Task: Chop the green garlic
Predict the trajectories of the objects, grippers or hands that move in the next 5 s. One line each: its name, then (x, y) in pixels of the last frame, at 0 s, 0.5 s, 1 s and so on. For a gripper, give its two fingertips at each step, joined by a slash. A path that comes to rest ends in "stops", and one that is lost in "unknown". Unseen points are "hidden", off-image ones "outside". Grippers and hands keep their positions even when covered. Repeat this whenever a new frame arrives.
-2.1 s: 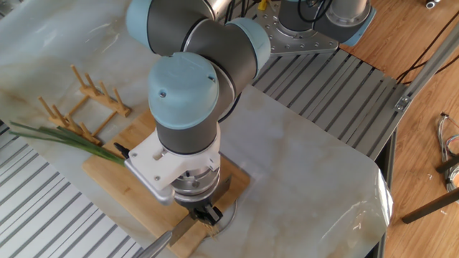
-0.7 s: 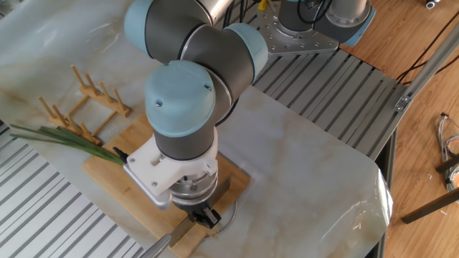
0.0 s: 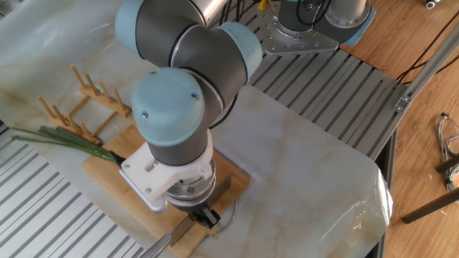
steel kitchen knife: (183, 226) (183, 227) (186, 225) (189, 222) (191, 224) (197, 230) (203, 234) (201, 228) (195, 219) (186, 203) (181, 189)
gripper: (200, 210)/(200, 209) (203, 212)/(202, 211) (203, 208)/(203, 208) (204, 209)/(204, 208) (204, 212)/(204, 211) (213, 218)/(213, 218) (217, 219)/(217, 219) (222, 217)/(222, 217) (214, 203)/(213, 203) (205, 184)/(205, 184) (199, 172)/(198, 171)

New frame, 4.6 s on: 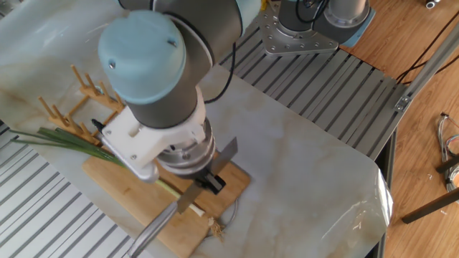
steel kitchen knife: (184, 200) (180, 187) (178, 181) (175, 181) (171, 181) (167, 181) (159, 176) (149, 168) (139, 160) (133, 154) (126, 149)
gripper: (204, 182)/(203, 181) (199, 170)/(198, 170) (197, 163)/(197, 163) (194, 161)/(193, 161) (191, 162)/(191, 161) (187, 163)/(187, 163) (183, 162)/(182, 161) (172, 154)/(171, 153) (158, 139)/(157, 139) (149, 133)/(149, 133) (150, 133)/(149, 133)

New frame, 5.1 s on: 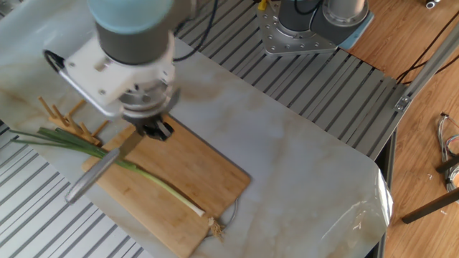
steel kitchen knife: (125, 148) (105, 134) (94, 125) (84, 118) (75, 111) (65, 106) (59, 104) (54, 102) (51, 103) (51, 106) (52, 109)
gripper: (146, 130)/(146, 130) (123, 114)/(123, 114) (109, 101)/(109, 101) (107, 97)/(106, 97) (94, 95)/(94, 95) (84, 91)/(83, 91) (78, 90)/(77, 90) (71, 89)/(71, 89) (68, 89)/(68, 89) (70, 94)/(69, 94) (70, 98)/(70, 98)

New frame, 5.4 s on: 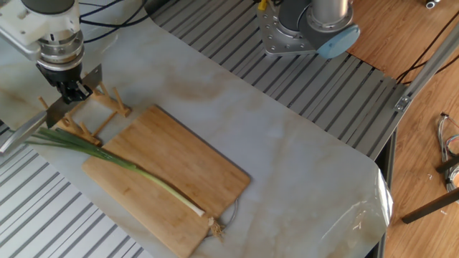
steel kitchen knife: (52, 112) (54, 116) (57, 118) (59, 117) (61, 116) (62, 115) (64, 115) (66, 117) stops
gripper: (71, 101)/(70, 100) (72, 105)/(71, 105) (73, 107)/(73, 106) (76, 107)/(74, 105) (78, 106)/(74, 104) (79, 106)/(75, 103) (81, 106)/(76, 102) (83, 103)/(76, 99) (85, 98)/(77, 93) (91, 102)/(90, 101) (103, 112)/(102, 112)

